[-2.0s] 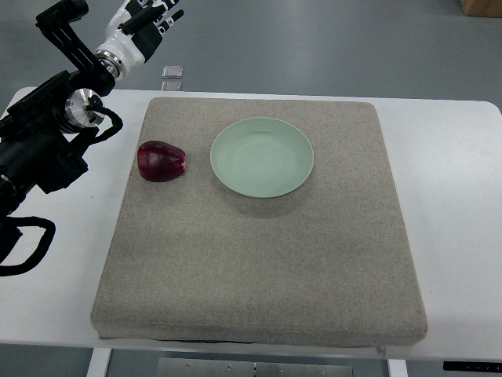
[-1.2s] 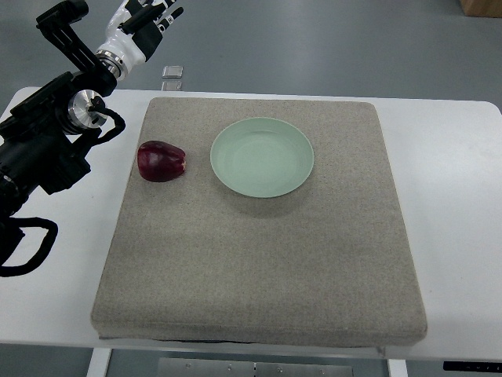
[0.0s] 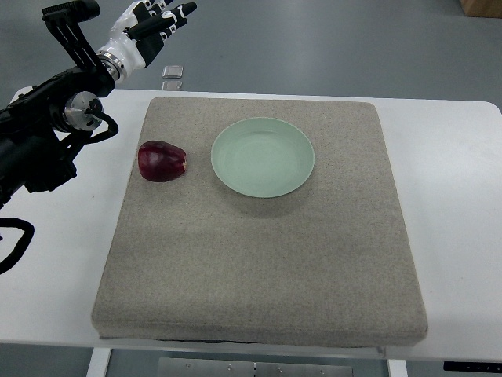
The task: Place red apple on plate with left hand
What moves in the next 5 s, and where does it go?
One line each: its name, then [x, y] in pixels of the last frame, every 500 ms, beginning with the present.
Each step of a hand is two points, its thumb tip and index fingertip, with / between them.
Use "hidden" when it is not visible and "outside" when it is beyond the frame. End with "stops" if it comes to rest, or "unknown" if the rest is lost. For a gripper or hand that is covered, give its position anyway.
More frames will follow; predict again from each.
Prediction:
red apple: [162, 161] [162, 161] [162, 161] [162, 161] [162, 161] [162, 161] [164, 159] [172, 150] [191, 142] [236, 135] [253, 147]
black and white robot hand: [195, 6]/[172, 0] [208, 51]/[195, 12] [186, 116]/[197, 67] [166, 164]/[196, 112] [155, 183]/[192, 137] [154, 186]/[189, 144] [158, 183]/[188, 149] [168, 175]/[195, 139] [188, 166]/[214, 130] [233, 160]/[257, 122] [251, 171]/[272, 132]

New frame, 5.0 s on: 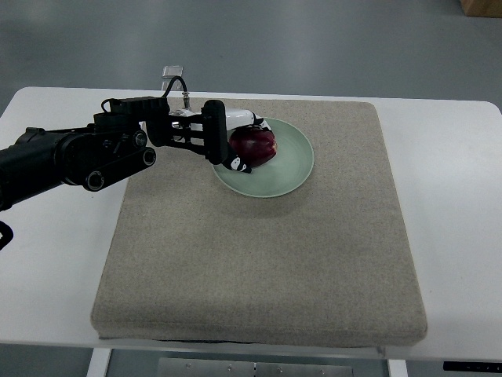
black and white robot hand: [251, 171]/[272, 132] [257, 174]/[276, 134] [249, 174]/[275, 126] [237, 144]/[252, 91] [224, 108]/[224, 51] [203, 68]/[184, 23] [180, 39]/[155, 10] [176, 36]/[161, 12] [155, 20]/[138, 12] [152, 13]/[134, 8] [150, 15]/[132, 10]

